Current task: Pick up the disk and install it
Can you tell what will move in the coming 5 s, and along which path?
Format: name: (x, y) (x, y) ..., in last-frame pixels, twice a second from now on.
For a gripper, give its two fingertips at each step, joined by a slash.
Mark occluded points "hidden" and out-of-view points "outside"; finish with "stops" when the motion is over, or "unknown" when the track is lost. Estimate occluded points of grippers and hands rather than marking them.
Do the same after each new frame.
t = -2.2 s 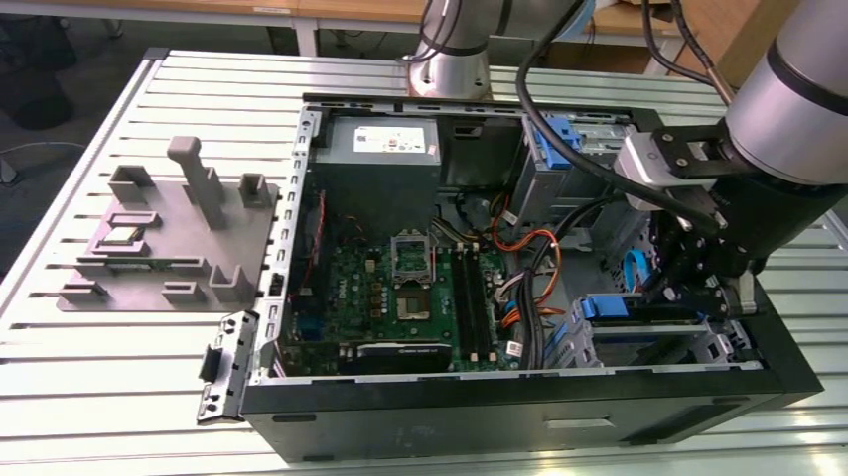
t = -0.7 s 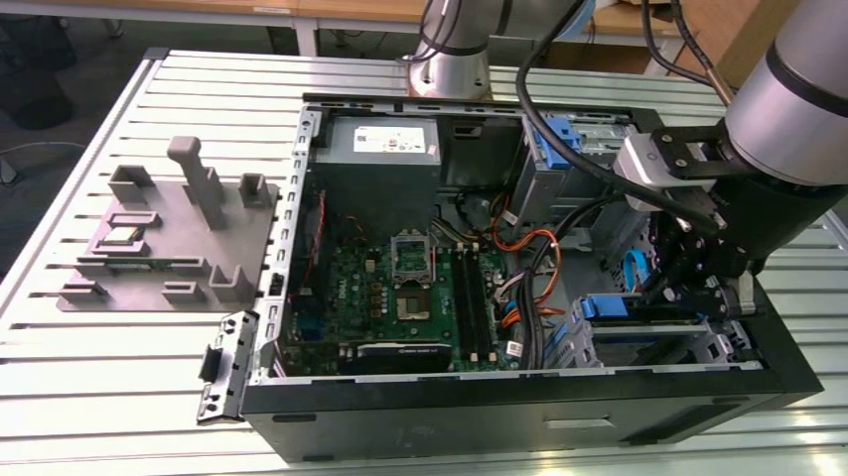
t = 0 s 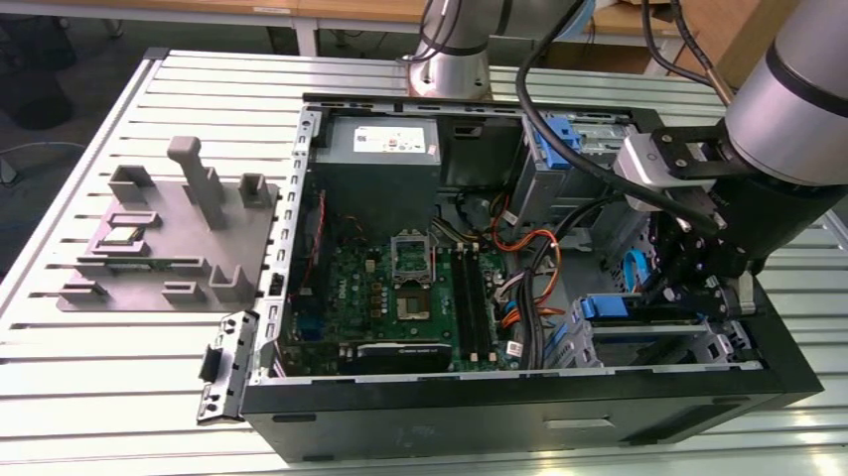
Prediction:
black robot gripper: (643, 307)/(640, 292) (643, 307)/(640, 292) (642, 307)/(640, 292) (642, 308)/(639, 293) (642, 308)/(639, 294) (641, 309)/(639, 295) (643, 307)/(641, 291) (647, 304)/(645, 285) (651, 301)/(648, 279) (651, 298)/(648, 276) (645, 297)/(642, 279)

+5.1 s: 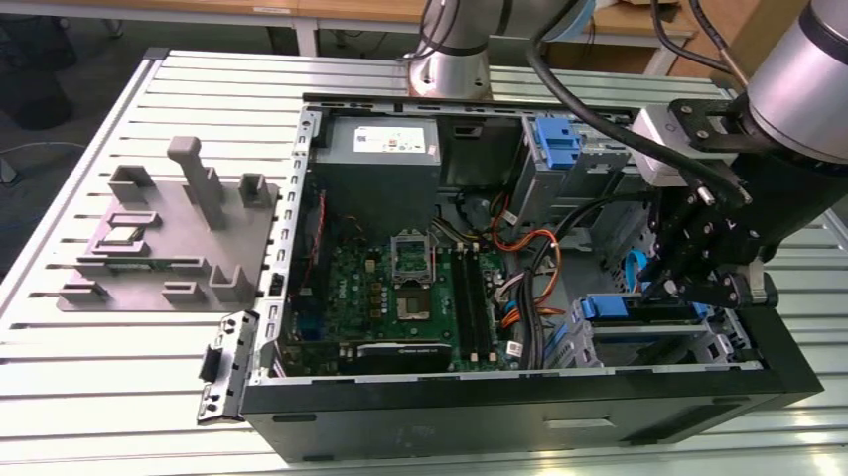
black robot gripper: (643, 296)/(640, 279) (645, 294)/(642, 277) (650, 293)/(646, 275) (656, 292)/(652, 272) (661, 292)/(657, 272) (667, 291)/(661, 271) (669, 290)/(663, 271) (670, 290)/(664, 270) (671, 289)/(666, 269) (675, 286)/(670, 266) (681, 282)/(675, 262)

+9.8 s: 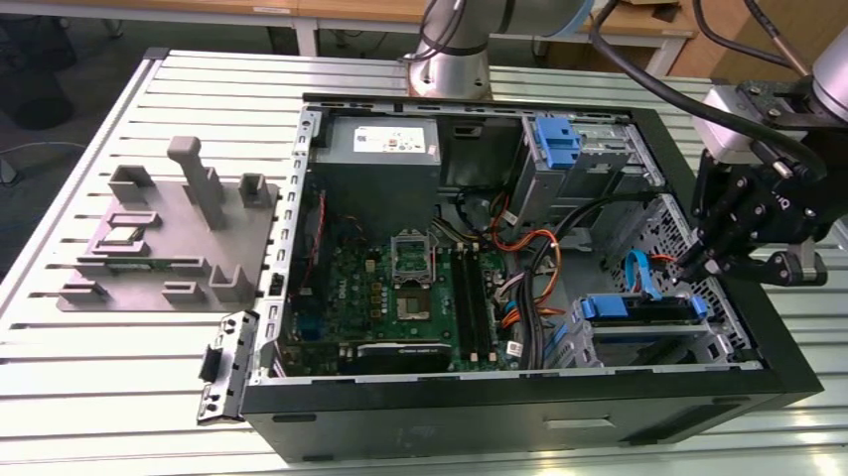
black robot gripper: (680, 278)/(677, 264) (679, 279)/(675, 265) (677, 283)/(673, 270) (676, 289)/(672, 276) (677, 294)/(674, 281) (677, 297)/(674, 283) (677, 298)/(674, 284) (677, 299)/(674, 284) (678, 300)/(674, 284) stops

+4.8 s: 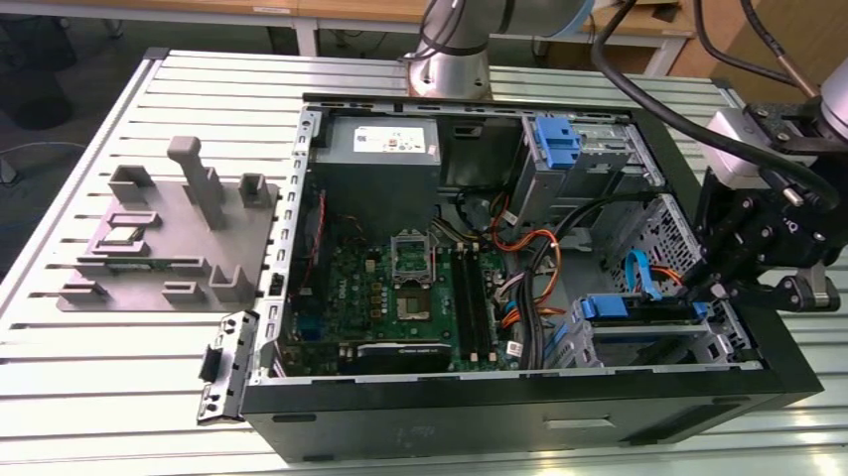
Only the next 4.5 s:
black robot gripper: (686, 301)/(682, 286) (681, 301)/(678, 285) (678, 300)/(676, 284) (678, 300)/(676, 284) (678, 298)/(675, 286) (677, 297)/(674, 287) (676, 297)/(673, 287) (673, 298)/(670, 288) (670, 299)/(667, 289) (666, 296)/(663, 287)

